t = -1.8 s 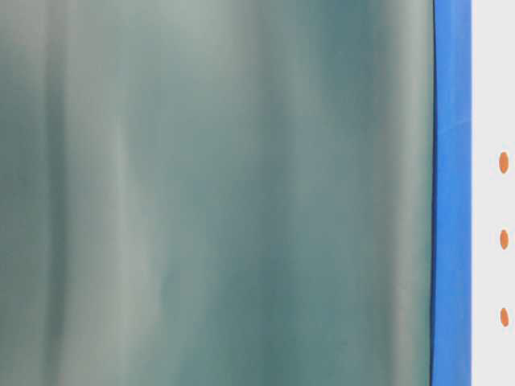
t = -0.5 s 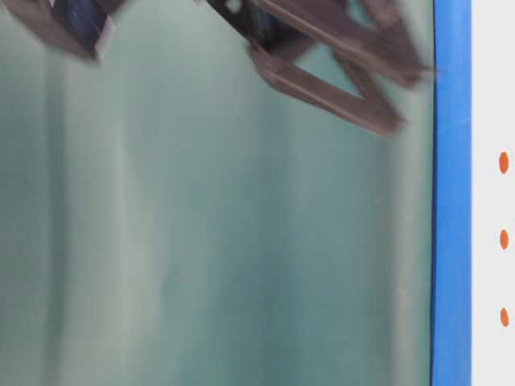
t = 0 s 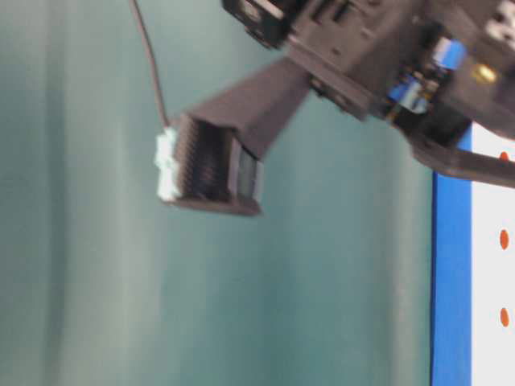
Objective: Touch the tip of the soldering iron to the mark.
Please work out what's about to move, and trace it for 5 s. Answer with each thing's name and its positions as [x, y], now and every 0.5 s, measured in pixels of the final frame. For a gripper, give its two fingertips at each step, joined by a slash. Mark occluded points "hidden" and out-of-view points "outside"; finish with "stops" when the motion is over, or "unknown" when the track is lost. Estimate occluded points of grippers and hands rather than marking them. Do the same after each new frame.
red-handled soldering iron: hidden hidden hidden hidden hidden hidden [411, 204] [355, 198] [338, 191] [337, 185] [356, 152]
black robot gripper: outside outside outside outside outside outside [452, 156]/[442, 171] [382, 165]/[375, 175] [359, 166]/[354, 173] [356, 161]/[351, 168] [372, 126]/[368, 134]

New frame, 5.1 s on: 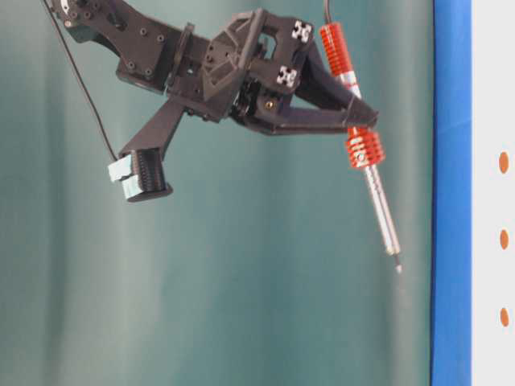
red-handled soldering iron: [362, 142] [365, 137] [388, 150] [443, 169] [459, 178] [469, 183] [468, 184] [468, 184] [444, 181] [385, 174] [336, 166]
black robot gripper: [377, 115]/[373, 122] [381, 109]/[377, 117] [403, 124]/[399, 132] [458, 144]/[454, 151] [477, 151]/[473, 158] [488, 155]/[484, 162] [487, 155]/[483, 163] [486, 156]/[482, 163] [463, 153]/[459, 161] [403, 146]/[398, 154] [353, 139]/[348, 147]

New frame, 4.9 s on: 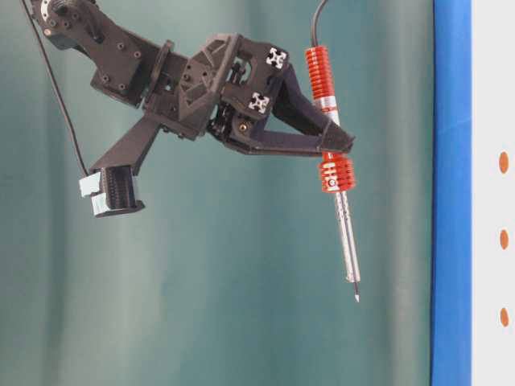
red-handled soldering iron: [336, 167] [336, 160] [339, 96] [347, 89] [394, 95] [452, 105] [467, 106] [468, 106] [459, 107] [432, 109] [367, 108]
black robot gripper: [353, 141]/[348, 149] [353, 134]/[348, 141] [356, 67]/[351, 75] [362, 60]/[358, 68] [409, 65]/[405, 74] [468, 74]/[464, 84] [485, 75]/[481, 85] [487, 75]/[483, 85] [477, 77]/[472, 86] [448, 79]/[444, 89] [383, 80]/[378, 89]

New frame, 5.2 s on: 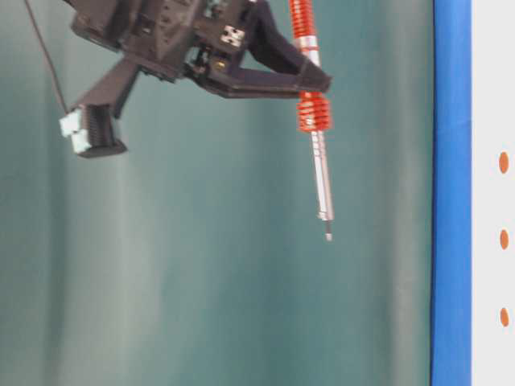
red-handled soldering iron: [313, 106] [311, 100] [324, 28] [347, 22] [412, 30] [447, 32] [469, 32] [474, 31] [474, 31] [450, 33] [391, 37]
black robot gripper: [332, 80]/[327, 88] [329, 72]/[324, 82] [342, 0]/[338, 7] [363, 0]/[359, 3] [428, 1]/[424, 9] [464, 0]/[460, 10] [488, 0]/[484, 9] [493, 0]/[489, 9] [493, 0]/[489, 9] [470, 2]/[465, 11] [410, 6]/[406, 15]

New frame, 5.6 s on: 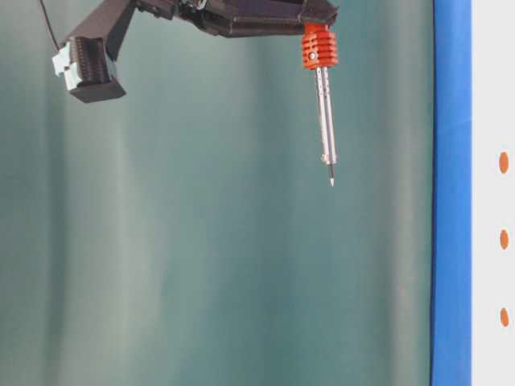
red-handled soldering iron: [319, 41] [335, 12] [368, 0] [388, 26] [400, 156] [426, 265] [480, 277] hidden hidden hidden hidden
black robot gripper: [338, 10]/[333, 21] outside outside outside outside [474, 206]/[464, 226] [513, 224]/[513, 240] outside outside outside outside

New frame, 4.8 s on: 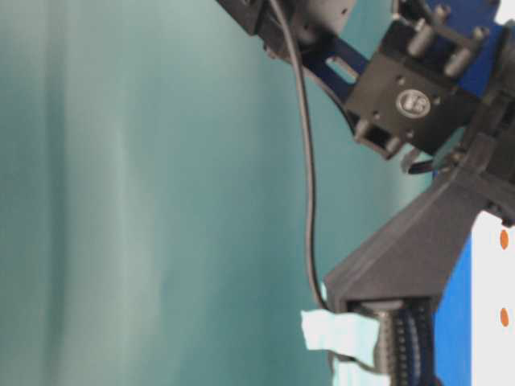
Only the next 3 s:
black robot gripper: outside outside [500, 169]/[499, 180] [433, 202]/[425, 214] [396, 210]/[389, 219] outside outside

